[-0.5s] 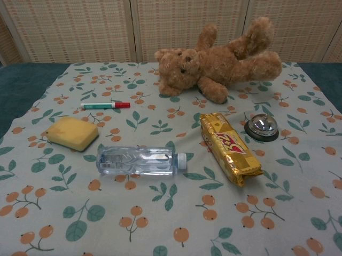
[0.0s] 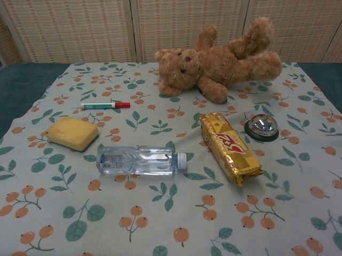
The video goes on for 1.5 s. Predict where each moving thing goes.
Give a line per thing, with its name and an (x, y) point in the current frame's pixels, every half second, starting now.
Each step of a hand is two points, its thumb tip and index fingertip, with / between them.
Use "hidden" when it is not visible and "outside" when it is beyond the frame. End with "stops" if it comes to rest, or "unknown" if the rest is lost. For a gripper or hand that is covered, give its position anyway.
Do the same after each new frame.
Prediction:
robot hand: outside (323, 106)/(281, 91) (261, 114)/(232, 103) (265, 124)/(236, 112)

